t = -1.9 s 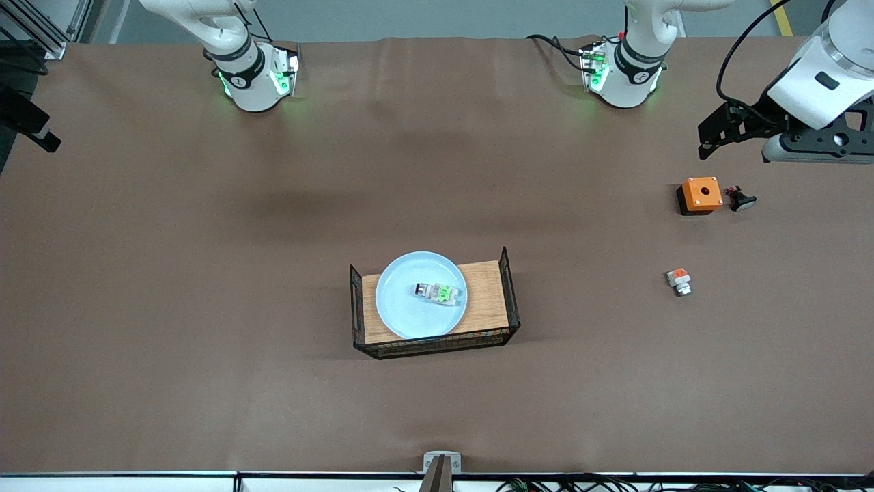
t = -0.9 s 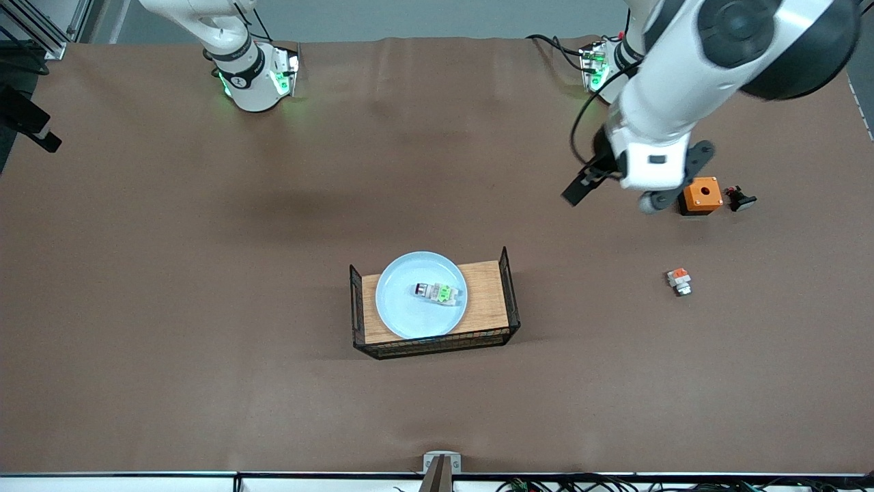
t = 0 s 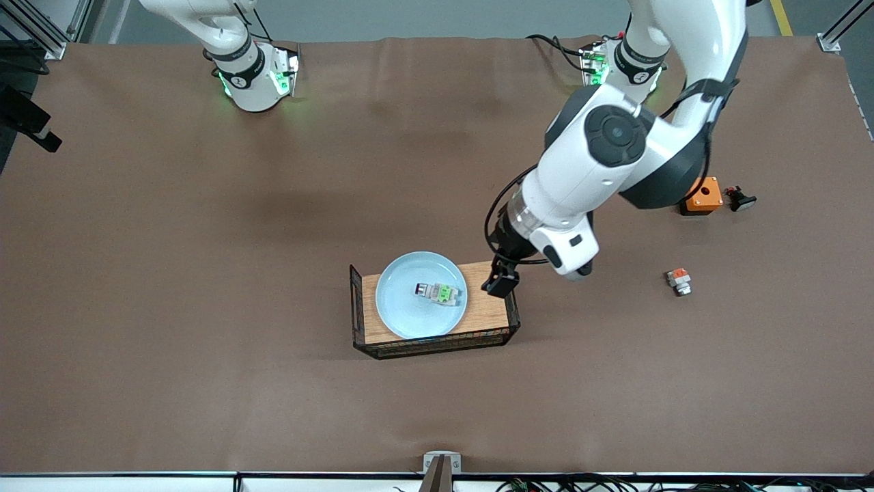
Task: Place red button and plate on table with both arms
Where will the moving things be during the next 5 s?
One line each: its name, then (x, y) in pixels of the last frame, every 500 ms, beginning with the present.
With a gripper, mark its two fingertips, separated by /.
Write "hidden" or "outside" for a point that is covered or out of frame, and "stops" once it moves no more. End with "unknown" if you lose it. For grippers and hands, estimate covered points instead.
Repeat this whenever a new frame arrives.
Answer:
white and green button switch: (437, 294) (437, 294) (437, 294) (437, 294) (437, 294) (437, 294) (436, 294) (436, 298) (471, 301) (564, 267) (593, 270)
robot's left gripper: (487, 288)/(493, 243) (454, 298)/(461, 257) (448, 311)/(455, 270) (439, 308)/(446, 269) (439, 310)/(447, 271) (439, 311)/(446, 273) (439, 307)/(444, 284) (440, 308)/(444, 291) (476, 316)/(480, 296) (564, 282)/(580, 269) (623, 274)/(641, 270)
robot's right gripper: (3, 145)/(59, 152) (3, 145)/(59, 152) (17, 142)/(74, 147) (14, 140)/(71, 145) (11, 139)/(68, 144) (13, 139)/(70, 144) (12, 139)/(69, 144) (1, 137)/(61, 145) (109, 128)/(160, 144) (267, 128)/(306, 156) (363, 159)/(387, 193)

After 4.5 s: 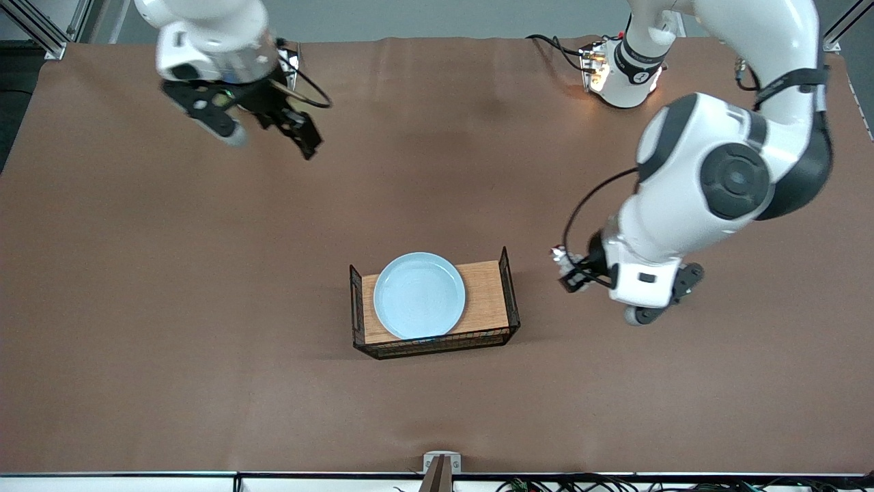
light blue plate: (419, 295) (419, 295) (419, 295) (419, 295) (419, 295) (419, 295) (419, 295) (421, 296) (424, 296) (424, 290) (409, 271)
white and green button switch: (568, 265) (594, 270) (620, 276) (642, 281) (640, 284) stops
robot's left gripper: (568, 281)/(584, 269) (622, 273)/(641, 270) (637, 270)/(653, 271) (633, 282)/(649, 283) (631, 292)/(646, 294) (625, 293)/(660, 297) (651, 284)/(690, 287) (690, 261)/(736, 264) (713, 217)/(763, 216) (713, 181)/(765, 179) (707, 168)/(761, 167)
robot's right gripper: (272, 129)/(311, 157) (365, 161)/(389, 195) (396, 206)/(410, 243) (409, 240)/(416, 278) (411, 244)/(417, 279) (412, 244)/(417, 277) (414, 247)/(418, 274) (416, 256)/(417, 264) (417, 259)/(418, 260) (416, 254)/(416, 255) (406, 229)/(406, 230)

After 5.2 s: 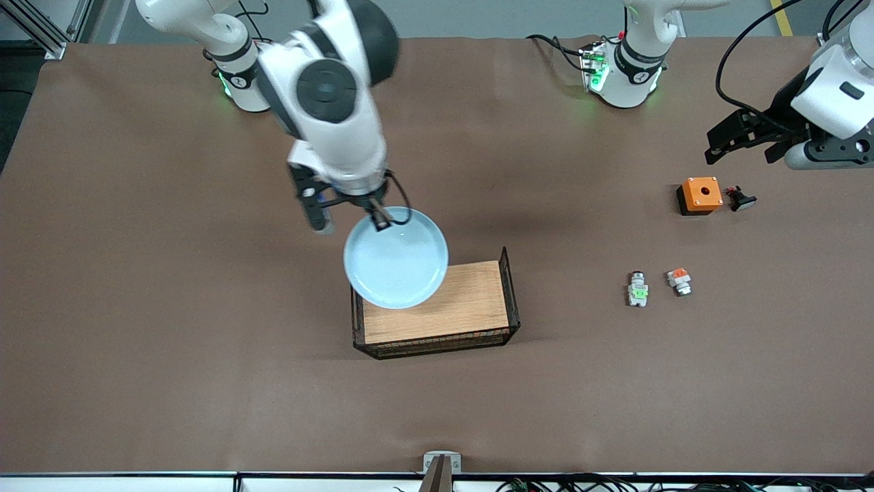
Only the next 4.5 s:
light blue plate: (396, 258) (271, 247) (204, 266) (199, 275) (205, 281) (212, 280) (219, 278) stops
robot's right gripper: (379, 215)/(380, 217) (233, 218)/(234, 218) (161, 252)/(162, 253) (159, 272)/(160, 272) (164, 282)/(165, 282) (180, 278)/(181, 278) (181, 279)/(184, 278) (164, 285)/(186, 283) (135, 264)/(173, 267) (80, 217)/(126, 219)

